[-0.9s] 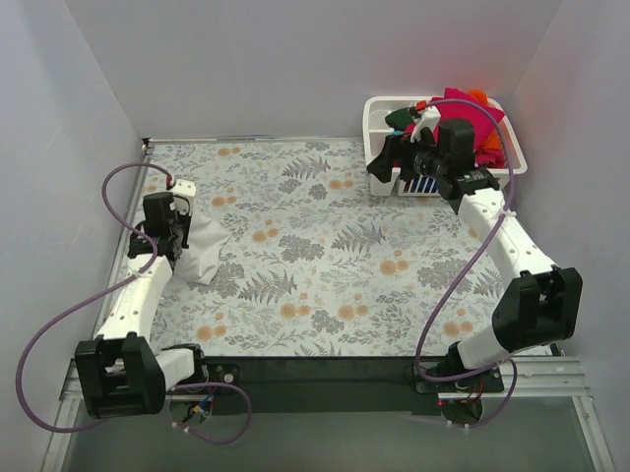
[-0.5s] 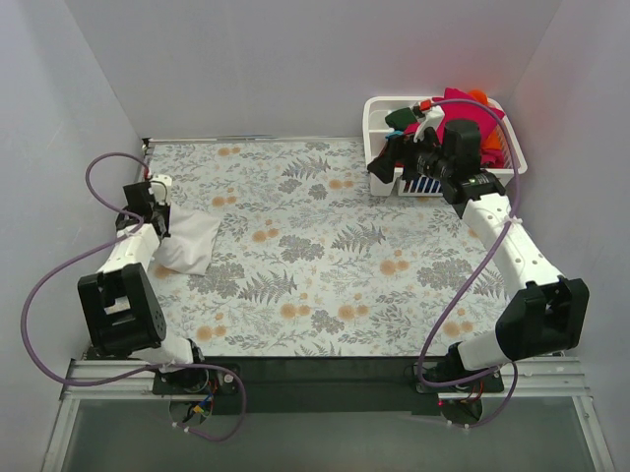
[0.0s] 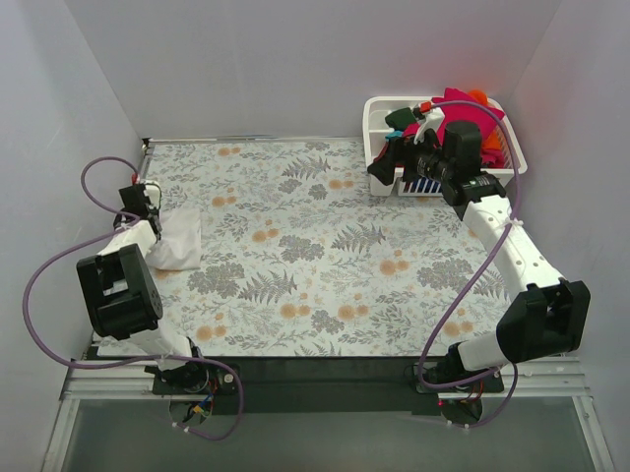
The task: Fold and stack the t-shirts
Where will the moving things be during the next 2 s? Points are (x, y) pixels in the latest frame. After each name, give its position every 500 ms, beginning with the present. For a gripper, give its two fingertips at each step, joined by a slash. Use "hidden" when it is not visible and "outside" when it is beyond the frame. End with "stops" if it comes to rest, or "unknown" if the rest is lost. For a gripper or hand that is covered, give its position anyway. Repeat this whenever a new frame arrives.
robot's left gripper: (135, 236)/(144, 237) (103, 209)/(140, 206) (144, 178)/(181, 163) (212, 181)/(242, 172) (215, 178)/(247, 170)
robot's right gripper: (369, 166)/(394, 158) (369, 167)/(394, 158) (373, 179)/(399, 173) (390, 190)/(420, 185) (404, 196)/(437, 192)

